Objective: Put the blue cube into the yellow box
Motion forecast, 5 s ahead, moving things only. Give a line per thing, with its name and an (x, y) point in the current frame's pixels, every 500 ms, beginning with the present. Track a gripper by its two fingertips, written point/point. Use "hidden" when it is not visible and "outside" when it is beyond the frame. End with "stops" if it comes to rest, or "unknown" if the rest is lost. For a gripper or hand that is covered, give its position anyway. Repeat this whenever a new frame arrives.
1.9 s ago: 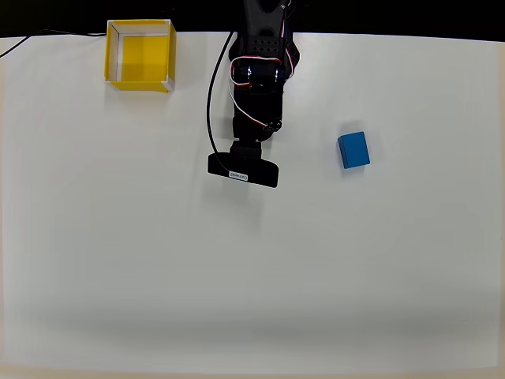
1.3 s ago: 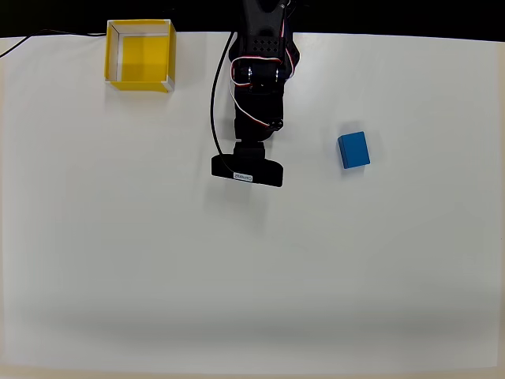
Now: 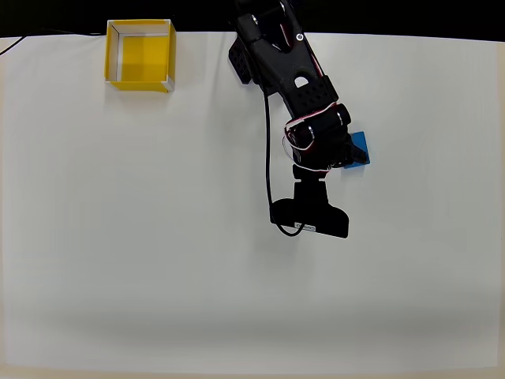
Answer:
blue cube: (353, 150) hidden hidden (353, 150) (353, 150) (353, 151) hidden (261, 262) (197, 264) (149, 176) (101, 89)
gripper: (313, 166)/(359, 164) (334, 166)/(378, 163) (344, 158)/(385, 155) (340, 153)/(381, 151) (340, 150)/(377, 149) (341, 151)/(362, 149) (340, 153)/(360, 150) (305, 229)/(328, 230) (185, 255)/(207, 266) (67, 155)/(79, 177) (71, 65)/(73, 89)

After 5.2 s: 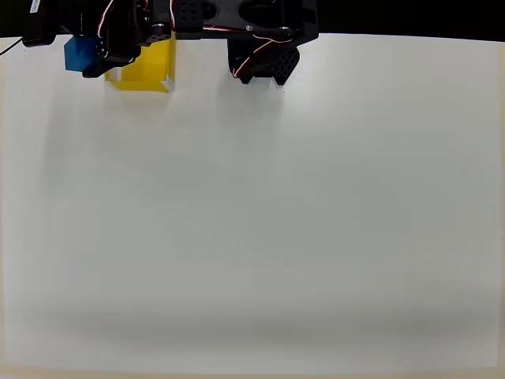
blue cube: (82, 54) (115, 51) (136, 55) (133, 53) (133, 60) (137, 68) stops
gripper: (83, 48)/(83, 70) (118, 46)/(116, 67) (141, 49)/(139, 69) (135, 48)/(132, 68) (136, 52)/(133, 72) (139, 48)/(133, 78) (142, 37)/(137, 61) (145, 43)/(145, 46) (180, 149)/(180, 149) (252, 175)/(252, 175) (252, 161)/(252, 161)

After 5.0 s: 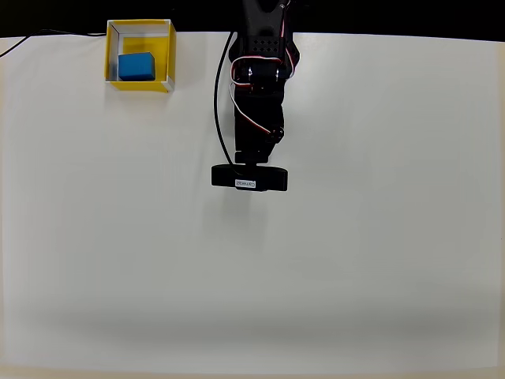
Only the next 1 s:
gripper: (252, 161)/(252, 161) (254, 141)/(254, 141) (253, 140)/(253, 140)

